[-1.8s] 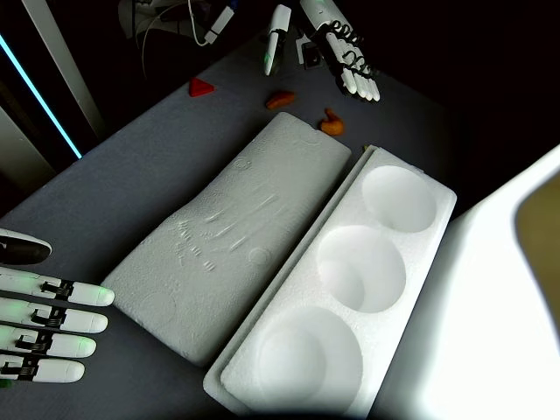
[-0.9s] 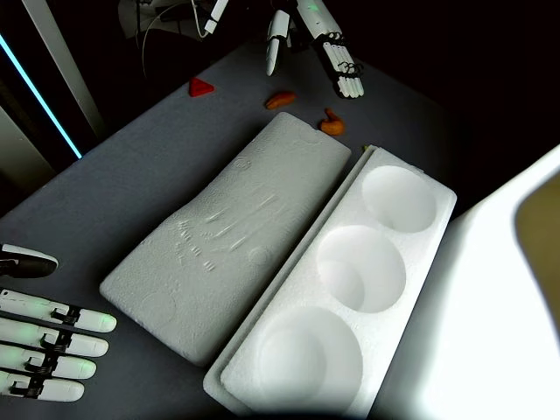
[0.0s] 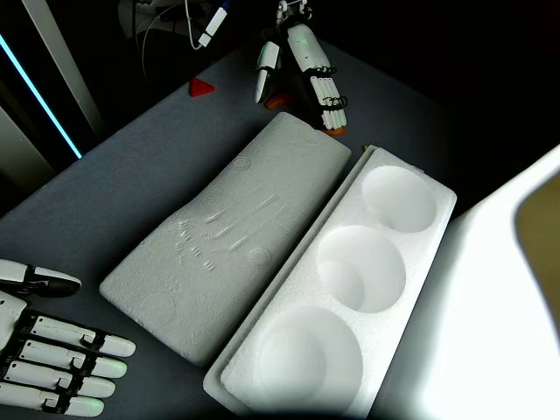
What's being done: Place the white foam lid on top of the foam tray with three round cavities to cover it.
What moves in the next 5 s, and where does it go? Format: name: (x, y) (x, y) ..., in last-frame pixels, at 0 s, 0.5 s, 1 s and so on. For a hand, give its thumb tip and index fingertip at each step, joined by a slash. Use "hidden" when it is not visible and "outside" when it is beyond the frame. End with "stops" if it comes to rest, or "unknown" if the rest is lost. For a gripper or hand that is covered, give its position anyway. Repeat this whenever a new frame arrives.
white foam lid: (231, 239) (230, 240) (230, 243) (229, 240) (227, 230) (226, 219) (254, 229) (302, 252) (332, 266) (342, 272) (342, 274)
left robot hand: (80, 284)/(134, 348) (96, 284)/(145, 355) (109, 280)/(155, 357) (107, 270)/(154, 355) (85, 255)/(135, 354) (63, 241)/(115, 354) (88, 259)/(139, 373) (144, 298)/(192, 407) (182, 321)/(232, 418) (194, 328)/(248, 418) (194, 334)/(249, 418)
right robot hand: (257, 102)/(330, 128) (255, 109)/(326, 134) (255, 114)/(325, 139) (259, 107)/(330, 129) (264, 85)/(345, 101) (268, 63)/(359, 73) (288, 70)/(386, 73) (317, 96)/(420, 93) (338, 114)/(440, 113) (347, 125)/(445, 126) (348, 128)/(444, 129)

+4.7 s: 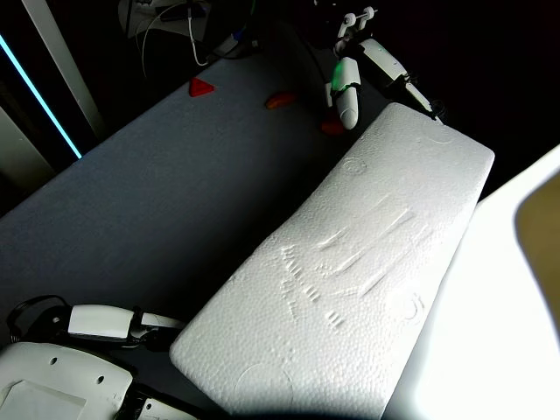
left robot hand: (194, 330)/(249, 418) (194, 337)/(249, 418) (196, 339)/(252, 418) (197, 341)/(252, 418) (199, 346)/(251, 418) (203, 355)/(255, 418) (207, 358)/(259, 418) (207, 353)/(259, 418) (206, 340)/(259, 418) (206, 332)/(259, 418) (209, 339)/(262, 418)

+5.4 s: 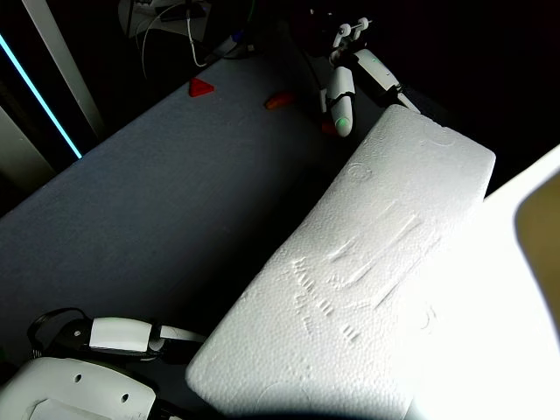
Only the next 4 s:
left robot hand: (212, 344)/(265, 418) (209, 344)/(262, 418) (199, 346)/(252, 418) (177, 347)/(230, 418) (142, 358)/(187, 418) (101, 334)/(150, 405) (92, 274)/(151, 327) (83, 214)/(152, 250) (77, 178)/(153, 204)
right robot hand: (344, 136)/(438, 138) (341, 139)/(433, 141) (337, 142)/(423, 145) (331, 142)/(412, 147) (325, 134)/(407, 138) (315, 109)/(404, 114) (282, 96)/(361, 113) (248, 82)/(319, 111) (228, 74)/(294, 110)

